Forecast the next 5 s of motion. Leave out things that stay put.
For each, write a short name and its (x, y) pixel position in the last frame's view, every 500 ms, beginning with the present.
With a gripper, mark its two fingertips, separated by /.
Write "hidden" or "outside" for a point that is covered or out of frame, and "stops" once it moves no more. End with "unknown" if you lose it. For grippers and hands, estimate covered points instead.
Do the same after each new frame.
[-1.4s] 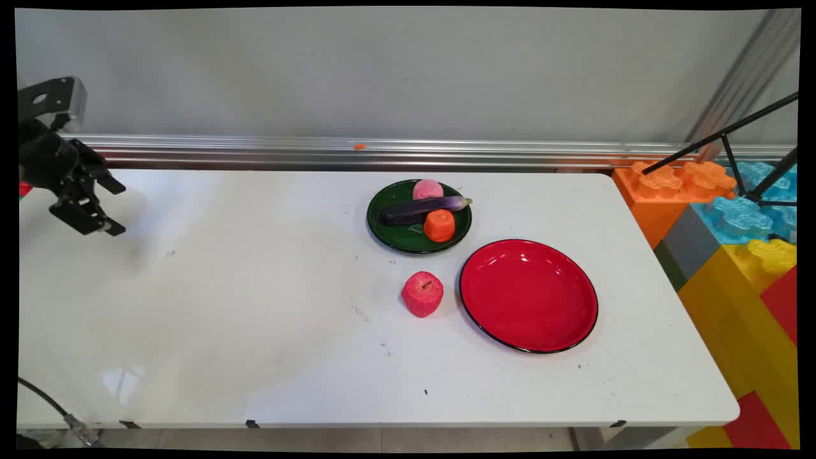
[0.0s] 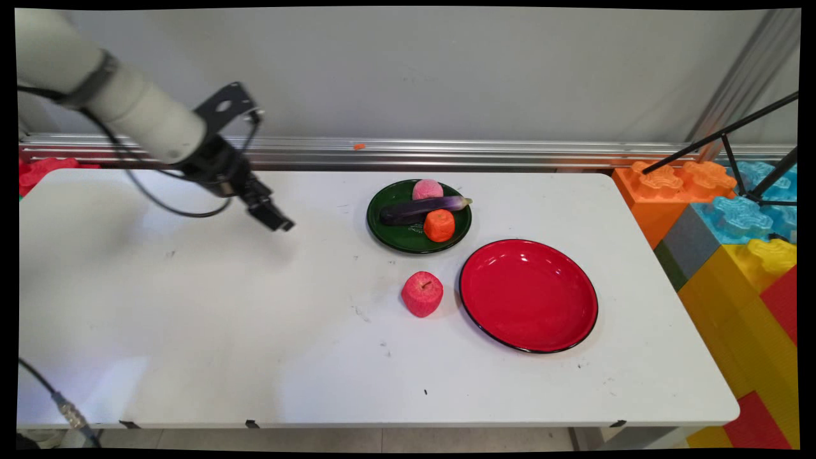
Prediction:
purple eggplant: (422, 209) (422, 209) (422, 209) (422, 209) (422, 209) (422, 209) (423, 208) (423, 207) (429, 201) (442, 185) (442, 186)
black robot gripper: (275, 229)/(291, 224) (342, 214)/(354, 209) (381, 209)/(391, 203) (395, 224)/(403, 212) (396, 230)/(402, 212) (394, 233)/(400, 211) (394, 229)/(399, 210) (394, 225)/(397, 209) (399, 218)/(402, 202) (412, 203)/(414, 186) (409, 208)/(411, 189)

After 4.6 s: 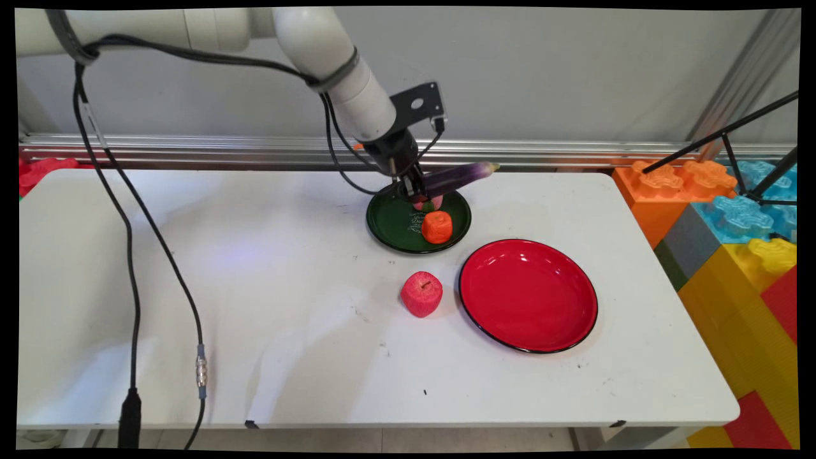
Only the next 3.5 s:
purple eggplant: (445, 181) (441, 187) (404, 216) (371, 230) (370, 246) (372, 251) (374, 257) (376, 261)
black robot gripper: (414, 200)/(417, 182) (407, 210)/(410, 191) (366, 236)/(371, 217) (340, 249)/(343, 230) (342, 265)/(345, 246) (345, 271)/(347, 251) (347, 277)/(349, 257) (349, 282)/(351, 261)

